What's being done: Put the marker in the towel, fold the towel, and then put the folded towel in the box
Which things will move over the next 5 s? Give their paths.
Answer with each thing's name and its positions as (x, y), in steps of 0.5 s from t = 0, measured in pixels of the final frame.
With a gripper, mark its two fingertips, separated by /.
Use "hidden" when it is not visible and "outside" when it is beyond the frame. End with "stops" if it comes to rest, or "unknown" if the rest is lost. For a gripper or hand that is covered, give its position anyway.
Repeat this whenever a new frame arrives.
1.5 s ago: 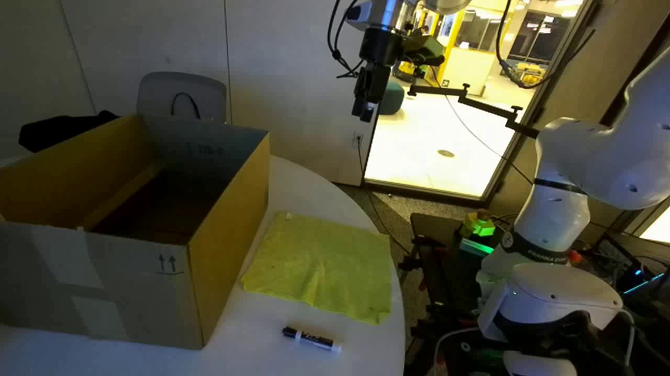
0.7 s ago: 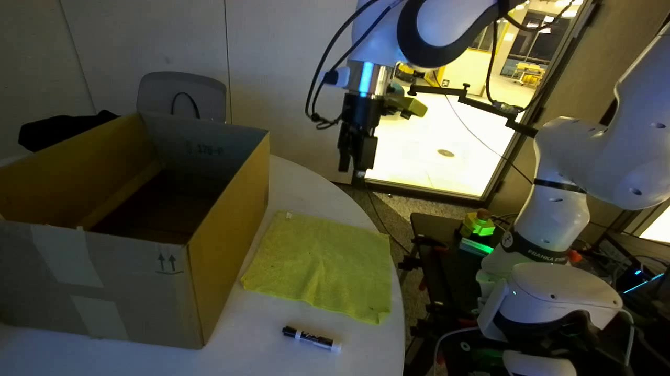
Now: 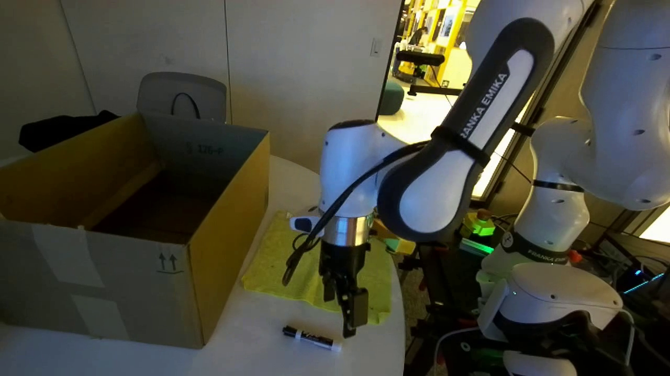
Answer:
black and white marker: (311, 339) (311, 341) (310, 342) (313, 340) (316, 322) (311, 288) (322, 269) (326, 263) stops
gripper: (329, 299)/(349, 331) (302, 324)/(313, 361) (298, 327)/(307, 362) (303, 335)/(307, 348) (307, 324)/(310, 331) (301, 286)/(302, 293) (316, 267)/(317, 273) (319, 259)/(319, 265) (320, 254)/(319, 264) (320, 236)/(319, 260) (320, 258)/(323, 287)

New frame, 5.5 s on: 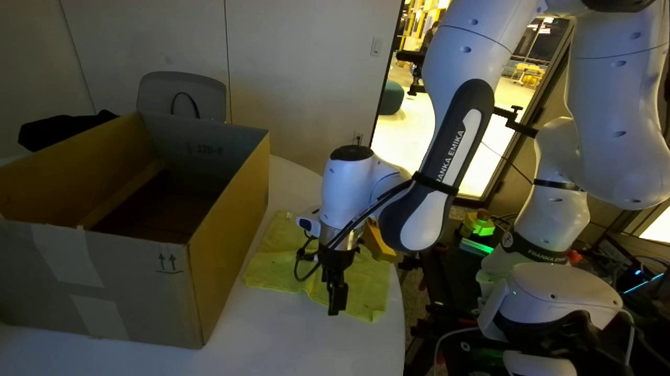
yellow towel: (321, 264) (321, 265) (320, 268) (320, 264) (320, 254) (323, 247) stops
gripper: (325, 282)/(332, 313) (325, 289)/(331, 312) (323, 300)/(325, 305) (319, 285)/(319, 287) (320, 254)/(320, 255) (335, 237)/(334, 238) (337, 231)/(333, 242) (342, 217)/(336, 234) (347, 220)/(344, 236) (349, 232)/(349, 245) (347, 238)/(347, 241)

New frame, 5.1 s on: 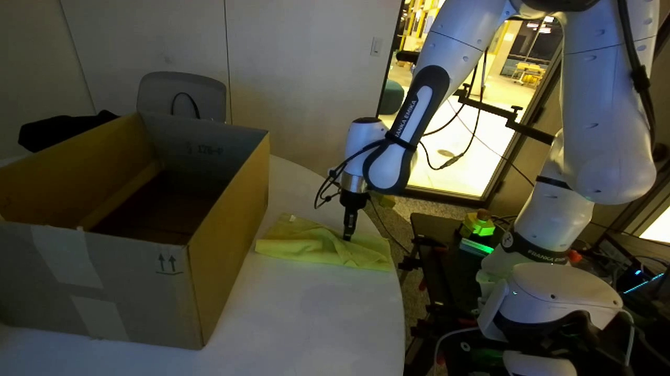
yellow towel: (322, 244) (318, 247) (312, 250) (316, 265) (315, 268) (315, 269) (315, 269) (314, 269) (313, 267) (314, 264) (313, 251)
gripper: (346, 239)/(346, 240) (337, 242)/(337, 243) (327, 248)/(328, 249) (331, 281)/(332, 282) (322, 282)/(331, 291) (314, 264)/(339, 283) (314, 256)/(342, 272) (311, 261)/(339, 276) (309, 267)/(334, 282) (315, 274)/(327, 282) (316, 262)/(319, 265)

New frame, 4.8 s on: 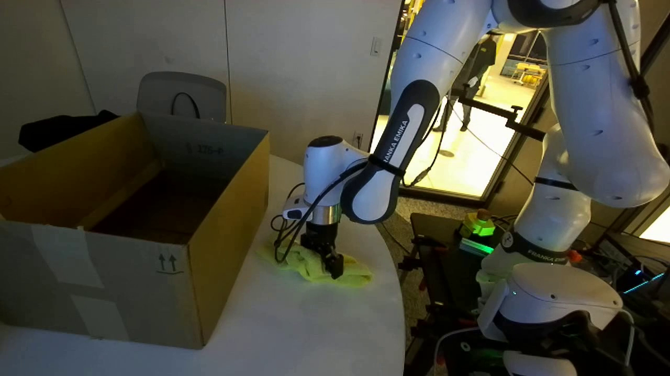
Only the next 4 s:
yellow towel: (315, 262) (309, 234) (296, 181) (251, 126) (198, 119) (188, 178) (180, 229) stops
gripper: (318, 272)/(322, 275) (314, 236)/(316, 238) (297, 179)/(298, 182) (251, 117)/(251, 120) (203, 121)/(202, 124) (196, 168)/(194, 175) (200, 152)/(196, 169) (242, 125)/(243, 137) (309, 135)/(318, 144)

